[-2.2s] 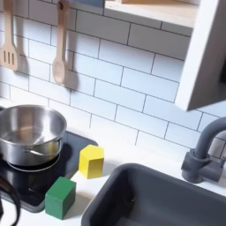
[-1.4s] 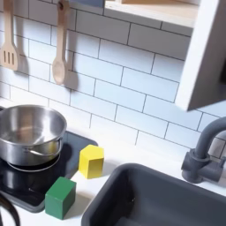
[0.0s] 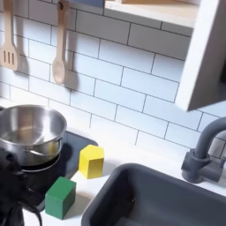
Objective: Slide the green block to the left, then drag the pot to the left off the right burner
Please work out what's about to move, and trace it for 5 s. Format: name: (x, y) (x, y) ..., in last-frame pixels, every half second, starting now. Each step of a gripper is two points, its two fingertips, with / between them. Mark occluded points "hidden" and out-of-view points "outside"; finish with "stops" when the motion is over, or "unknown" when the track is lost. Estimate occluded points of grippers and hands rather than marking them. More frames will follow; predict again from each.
green block: (60, 198) (60, 198) (60, 198) (60, 198) (60, 198) (60, 198) (60, 198) (61, 197) (61, 196) (61, 196) (55, 190)
gripper: outside outside (13, 224)/outside (21, 210)/(59, 219) (29, 202)/(65, 210) (40, 195)/(74, 202) (50, 197)/(83, 204) (53, 199)/(84, 207) (59, 198)/(76, 201) (57, 195)/(74, 198) (52, 185)/(68, 189)

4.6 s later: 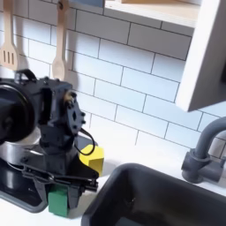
green block: (61, 196) (53, 189) (44, 183) (37, 182) (33, 184) (30, 186) (28, 188) stops
gripper: (57, 191)/(73, 195) (50, 185)/(66, 188) (37, 180)/(54, 184) (31, 181)/(47, 185) (26, 180)/(42, 184) (23, 183)/(38, 186) (16, 186)/(44, 192) (15, 185)/(47, 191) (26, 172)/(59, 177) (44, 169)/(77, 174) (60, 162)/(93, 166)

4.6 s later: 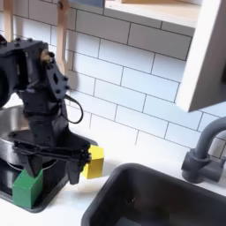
stainless steel pot: (31, 135) (31, 135) (31, 135) (31, 135) (31, 135) (31, 135) (31, 135) (31, 135) (28, 134) (22, 132) (16, 130)
gripper: (48, 167)/(81, 172) (62, 161)/(94, 164) (55, 140)/(86, 143) (36, 135)/(67, 139) (27, 137)/(57, 144) (26, 125)/(54, 131) (22, 121)/(48, 128) (16, 126)/(41, 134) (8, 129)/(33, 136) outside/(23, 128) outside/(20, 123)

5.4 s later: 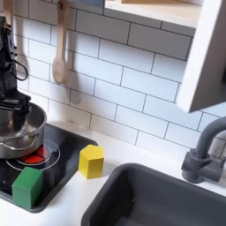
gripper: outside/(17, 121) outside/(24, 124) (14, 116)/(41, 119) (19, 106)/(48, 109) (25, 126)/(56, 130) (29, 157)/(63, 165) (19, 192)/(57, 204) (9, 220)/outside outside stops

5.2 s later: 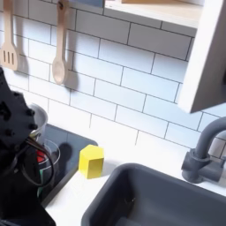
gripper: outside outside (21, 194)/(56, 211) (23, 156)/(58, 169) (13, 123)/(48, 133) (6, 99)/(34, 106) (18, 73)/(21, 74) (23, 54)/(23, 54) (27, 40)/(27, 40) (23, 26)/(23, 26) (18, 10)/(18, 10)

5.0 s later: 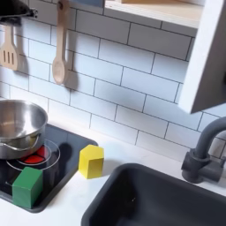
gripper: (18, 10)/(18, 10) outside outside outside outside outside outside (29, 11)/(29, 11) (41, 54)/(41, 54) (45, 98)/(45, 98) (42, 127)/(42, 127)

